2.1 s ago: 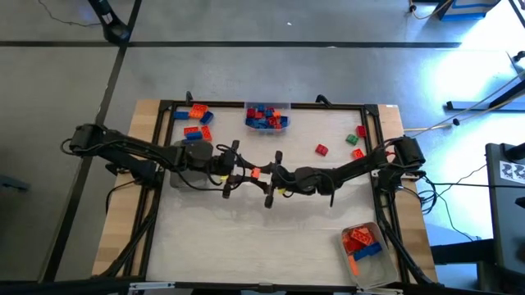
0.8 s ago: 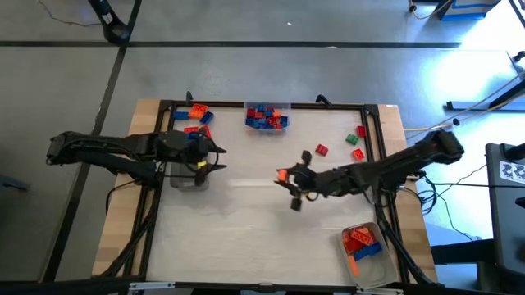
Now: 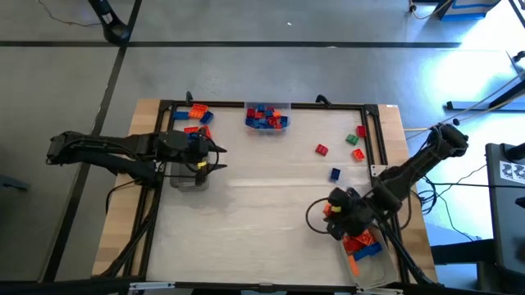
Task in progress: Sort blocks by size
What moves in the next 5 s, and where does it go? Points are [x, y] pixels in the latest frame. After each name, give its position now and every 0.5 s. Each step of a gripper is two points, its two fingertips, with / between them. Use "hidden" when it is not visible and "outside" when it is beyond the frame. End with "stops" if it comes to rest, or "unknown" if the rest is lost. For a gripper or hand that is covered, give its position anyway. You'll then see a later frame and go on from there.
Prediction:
orange brick: [329, 210] [349, 228] [354, 241] [356, 251] stops
orange brick: [206, 133] [206, 133] [206, 133] hidden [206, 133] [206, 133] [209, 136] [215, 139] [217, 141] [217, 143] hidden
robot's left gripper: [227, 152]/[227, 165] [226, 152]/[226, 165] [227, 152]/[227, 165] [220, 129]/[224, 140] [208, 115]/[217, 122] [205, 125]/[212, 129] [208, 131]/[215, 135] [216, 134]/[222, 139] [213, 133]/[220, 138] [216, 140]/[222, 144] [220, 142]/[223, 145]
robot's right gripper: [325, 219]/[328, 213] [344, 236]/[348, 232] [354, 248]/[365, 242] [347, 230]/[360, 218] [323, 174]/[339, 162] [315, 163]/[332, 153] stops

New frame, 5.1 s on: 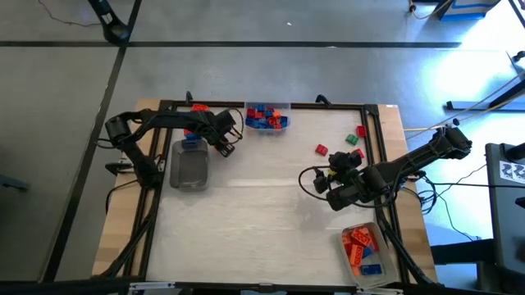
orange brick: hidden [237, 146] [243, 168] [246, 177] [247, 176] [271, 185] hidden hidden [381, 261] [383, 267] [383, 268]
robot's left gripper: [221, 143]/[223, 145] [237, 146]/[238, 150] [246, 175]/[245, 179] [250, 176]/[250, 181] [251, 176]/[251, 181] [245, 169]/[243, 180] [228, 162]/[228, 173] [228, 162]/[228, 173] [227, 156]/[228, 167] [209, 123]/[215, 130] [208, 113]/[215, 118]
robot's right gripper: [314, 166]/[330, 156] [309, 168]/[324, 156] [266, 183]/[273, 164] [247, 192]/[248, 170] [245, 179]/[246, 173] [259, 181]/[259, 175] [319, 218]/[321, 214] [366, 236]/[370, 234] [364, 238]/[374, 234] [325, 180]/[334, 170] [318, 143]/[329, 136]

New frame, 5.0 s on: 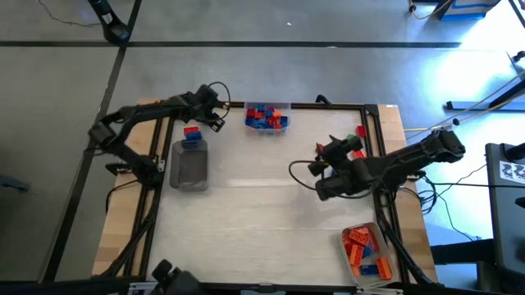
blue brick: hidden hidden hidden [231, 159] [231, 160] [233, 165] [238, 168] [245, 170] [256, 180] [258, 180] [260, 179]
robot's left gripper: [208, 113]/[215, 118] [215, 123]/[220, 128] [231, 151]/[234, 159] [221, 130]/[226, 138] [229, 147]/[233, 156] [228, 149]/[233, 158] [229, 155]/[233, 164] [241, 165]/[242, 168] [257, 178]/[257, 182] [262, 179]/[261, 184] [262, 179]/[262, 184]
robot's right gripper: [318, 143]/[329, 136] [314, 148]/[325, 140] [314, 149]/[325, 141] [313, 150]/[324, 142] [313, 150]/[324, 142] [312, 150]/[323, 142] [312, 151]/[323, 143] [298, 162]/[307, 153] [269, 184]/[272, 171] [258, 187]/[260, 174] [258, 182]/[259, 176]

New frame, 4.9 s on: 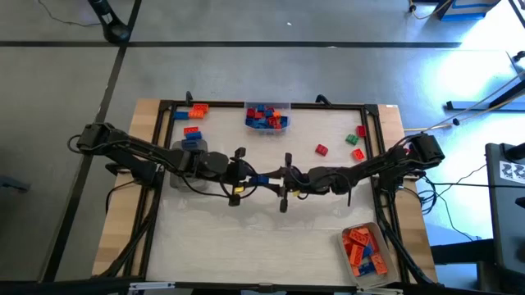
blue brick: [260, 179] [285, 187] [341, 229] [357, 243] [366, 250] stops
red-orange brick: [190, 130] [190, 130] [190, 130] [190, 130] [190, 130] [190, 130] [190, 130] [196, 133] [212, 140] [227, 147] [227, 147]
robot's left gripper: [262, 179]/[262, 184] [247, 176]/[246, 185] [243, 176]/[242, 185] [243, 177]/[242, 185] [243, 176]/[242, 184] [227, 126]/[231, 133] [197, 117]/[203, 121] [194, 130]/[200, 133] [217, 136]/[222, 140] [214, 129]/[219, 133] [191, 132]/[197, 135]
robot's right gripper: [258, 182]/[258, 177] [283, 188]/[283, 183] [337, 227]/[340, 224] [364, 240]/[371, 237] [342, 227]/[350, 221] [306, 192]/[311, 180] [291, 171]/[297, 162] [283, 176]/[289, 166] stops

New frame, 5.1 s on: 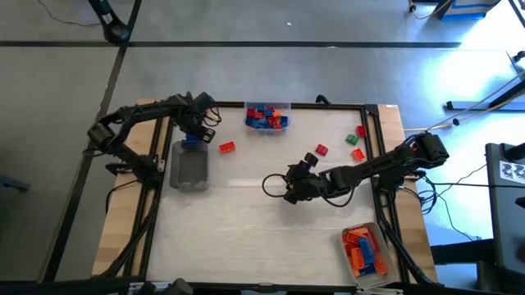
red-orange brick: [227, 147] [227, 147] [229, 150] [232, 153] [240, 161] [247, 170] [254, 177] [260, 182] [267, 183] hidden hidden
robot's left gripper: [194, 134]/[199, 137] [211, 139]/[216, 142] [227, 142]/[230, 147] [231, 141]/[234, 150] [227, 149]/[230, 158] [238, 153]/[239, 158] [259, 176]/[257, 183] [260, 179]/[259, 186] [250, 173]/[247, 187] [239, 167]/[237, 181] [240, 167]/[238, 180]
robot's right gripper: [282, 176]/[288, 166] [282, 175]/[288, 166] [281, 175]/[287, 165] [280, 176]/[286, 166] [280, 177]/[286, 167] [275, 180]/[280, 170] [258, 185]/[261, 172] [256, 185]/[257, 177] [271, 194]/[272, 186] [321, 229]/[324, 221] [362, 246]/[369, 242]

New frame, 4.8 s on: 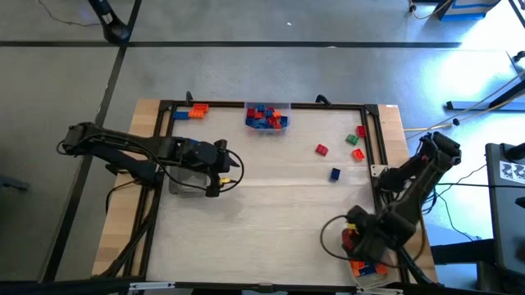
orange brick: [196, 114] [196, 114] [196, 114] [196, 114] [196, 115] [196, 115] [200, 125] [205, 138] stops
robot's left gripper: [239, 167]/[237, 181] [240, 167]/[238, 180] [231, 146]/[233, 160] [210, 114]/[219, 122] [196, 111]/[203, 114] [199, 112]/[204, 114] [219, 128]/[222, 130] [222, 130]/[224, 133] [208, 132]/[213, 138] [204, 133]/[210, 139] [207, 136]/[208, 139]
robot's right gripper: [354, 240]/[360, 234] [362, 247]/[374, 241] [323, 212]/[334, 200] [295, 170]/[305, 156] [289, 167]/[298, 154] [288, 173]/[296, 159] stops

